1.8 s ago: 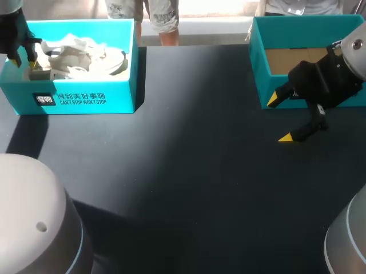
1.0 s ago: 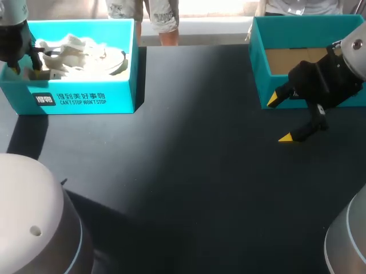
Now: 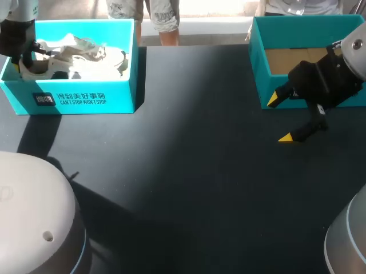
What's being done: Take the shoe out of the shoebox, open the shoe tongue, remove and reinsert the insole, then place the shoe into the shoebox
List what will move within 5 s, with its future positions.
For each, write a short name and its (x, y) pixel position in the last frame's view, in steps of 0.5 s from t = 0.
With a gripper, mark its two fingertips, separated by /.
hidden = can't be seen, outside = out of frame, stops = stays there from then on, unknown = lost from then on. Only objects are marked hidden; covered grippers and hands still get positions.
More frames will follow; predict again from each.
white sneaker with black N logo: (70, 70) (53, 43) (64, 46) (81, 55) (99, 65) (133, 96) (148, 109) (158, 120) (175, 147) (184, 169) (185, 173)
robot's left gripper: (25, 75)/(22, 74) outside outside (10, 34)/(6, 33) (42, 55)/(37, 53) (76, 89)/(72, 87) (91, 100)/(87, 98) (90, 103)/(86, 101) (115, 137)/(111, 135) (130, 156)/(126, 154) (129, 162)/(125, 160)

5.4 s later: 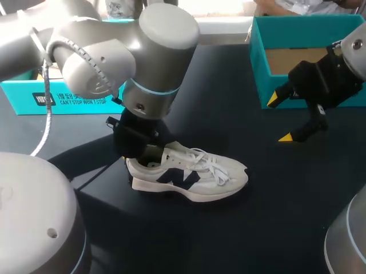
white sneaker with black N logo: (186, 172) (180, 182) stops
robot's left gripper: (130, 160)/(126, 158) (129, 167)/(125, 165) (132, 171)/(125, 168) (145, 157)/(115, 151) (121, 142)/(89, 149) (106, 131)/(77, 150) (91, 133)/(69, 159) (86, 140)/(69, 167) (79, 154)/(71, 181) (74, 166)/(70, 193) (74, 167)/(70, 193)

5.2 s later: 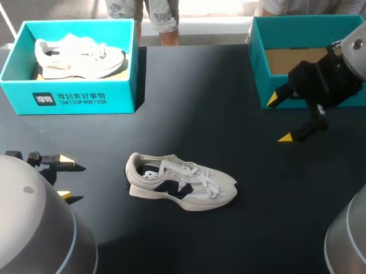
white sneaker with black N logo: (180, 182) (180, 182) (180, 182) (180, 182) (180, 181) (178, 178) (175, 174) (179, 170) (180, 169) stops
robot's left gripper: (74, 167)/(71, 194) (105, 162)/(102, 188) (119, 159)/(114, 184) (131, 159)/(125, 184) (142, 162)/(134, 186) (145, 166)/(140, 186) (140, 163)/(137, 183) (139, 161)/(140, 181) (142, 162)/(145, 181) stops

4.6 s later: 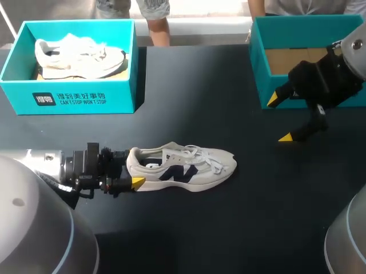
robot's right gripper: (281, 142)/(270, 111) (278, 140)/(269, 108) (241, 142)/(249, 113) (234, 135)/(250, 109) (220, 125)/(243, 104) (215, 120)/(238, 99) (207, 121)/(231, 100) (198, 120)/(230, 110) (196, 118)/(230, 119) (175, 138)/(208, 137) (159, 161)/(191, 156)

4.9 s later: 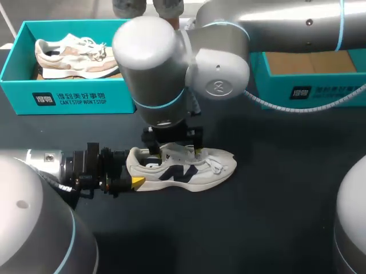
robot's right gripper: (162, 158)/(194, 153) (152, 164)/(182, 157) (168, 165)/(194, 155) (185, 157)/(195, 151) (203, 142)/(204, 142) (220, 143)/(221, 143) (222, 154)/(237, 152) (212, 146)/(241, 141) (187, 117)/(220, 111) (146, 126)/(177, 109) (142, 133)/(164, 107)

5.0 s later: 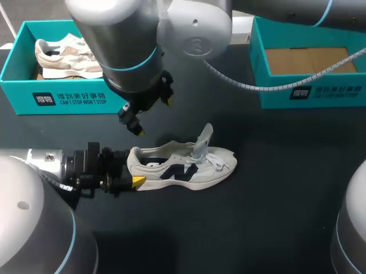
robot's right gripper: (142, 133)/(164, 107) (153, 141)/(164, 123) (158, 132)/(158, 132) (159, 157)/(159, 157) (159, 161)/(159, 161) (162, 159)/(162, 159) (162, 162)/(162, 162) (171, 163)/(171, 163) (173, 161)/(173, 161) (173, 168)/(176, 160) (171, 171)/(173, 165)

